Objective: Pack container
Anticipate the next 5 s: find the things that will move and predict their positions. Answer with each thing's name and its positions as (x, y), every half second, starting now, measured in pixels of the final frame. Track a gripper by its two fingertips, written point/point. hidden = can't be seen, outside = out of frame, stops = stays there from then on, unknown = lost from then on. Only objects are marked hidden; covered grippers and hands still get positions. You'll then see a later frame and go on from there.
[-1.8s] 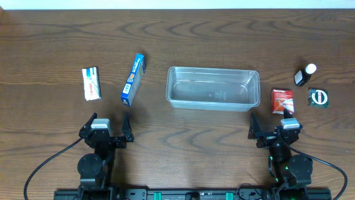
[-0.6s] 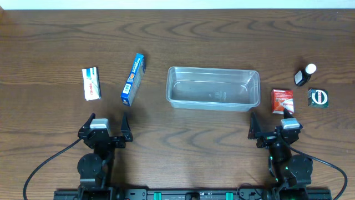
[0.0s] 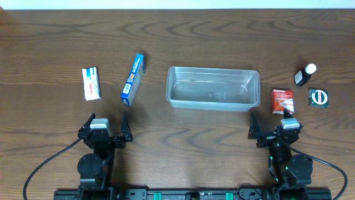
robot's left gripper: (95, 115)/(124, 113) (95, 115)/(124, 113) (95, 115)/(124, 113) (95, 115)/(124, 113) (94, 114)/(124, 112) (90, 100)/(123, 103) (101, 61)/(131, 61) (114, 72)/(140, 72) (126, 72)/(145, 78) (127, 75)/(139, 78) (131, 76)/(135, 77)

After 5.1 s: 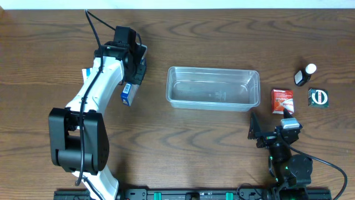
blue Kool Fever box: (133, 79) (162, 72) (190, 65) (197, 71) (197, 77) (195, 79) (195, 83) (194, 87) stops
robot's left gripper: (132, 76)/(134, 77) (137, 47)/(137, 47) (189, 62)/(190, 62) (197, 78)/(197, 79) (197, 76)/(197, 77) (196, 76)/(196, 76) (193, 72)/(194, 84) (188, 71)/(191, 84) (151, 56)/(164, 67) (73, 67)/(101, 62) (81, 92)/(104, 84)

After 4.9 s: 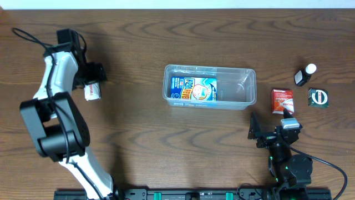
white Panadol box: (91, 83) (91, 83) (91, 83) (90, 79) (89, 65) hidden hidden hidden (189, 79) stops
robot's left gripper: (78, 89)/(102, 81) (83, 92)/(102, 86) (84, 93)/(102, 87) (90, 92)/(99, 89) (85, 69)/(96, 68) (158, 47)/(166, 57) (190, 76)/(192, 87) (183, 81)/(185, 94) (179, 77)/(181, 90) (177, 71)/(179, 87) (179, 66)/(182, 82)

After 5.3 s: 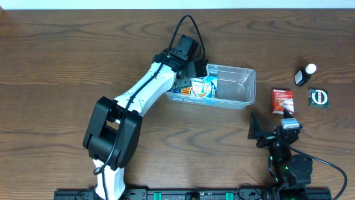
robot's left gripper: (180, 66)/(183, 82) (181, 71)/(184, 77) (182, 88)/(183, 89) (177, 96)/(178, 98) (185, 81)/(186, 81) (183, 91)/(183, 91) (184, 93)/(184, 93) (183, 96)/(184, 96) (184, 95)/(185, 95) (186, 92)/(186, 92) (183, 94)/(183, 94)

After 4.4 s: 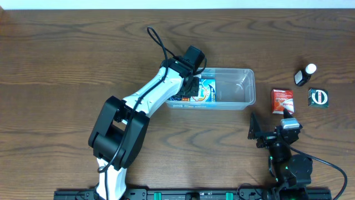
red medicine box: (282, 102) (282, 102) (282, 102) (282, 102) (282, 102) (282, 102) (282, 102) (282, 102) (282, 102) (282, 102) (284, 93)
robot's left gripper: (186, 92)/(186, 92) (184, 93)/(184, 93) (176, 75)/(176, 75) (58, 81)/(82, 66) (41, 91)/(65, 70) stops
robot's right gripper: (254, 113)/(283, 110) (254, 113)/(283, 110) (254, 113)/(283, 110) (254, 113)/(283, 110) (255, 111)/(285, 108) (277, 91)/(313, 95) (268, 87)/(298, 88) (285, 89)/(314, 95) (275, 94)/(303, 97) (270, 102)/(293, 104) (271, 101)/(287, 102)

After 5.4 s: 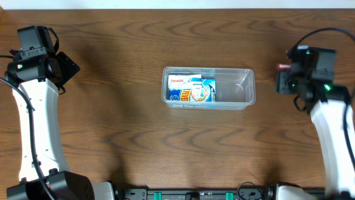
red medicine box: (288, 77) (244, 72) (230, 81) (227, 87) (227, 90) stops
robot's right gripper: (277, 75)/(295, 75) (232, 73)/(249, 71) (222, 81)/(238, 80) (220, 83)/(239, 82) (216, 83)/(237, 81) (236, 85)/(236, 85) (253, 76)/(259, 76) (320, 59)/(348, 68) (311, 72)/(342, 77) (309, 87)/(339, 93) (310, 98)/(339, 103)

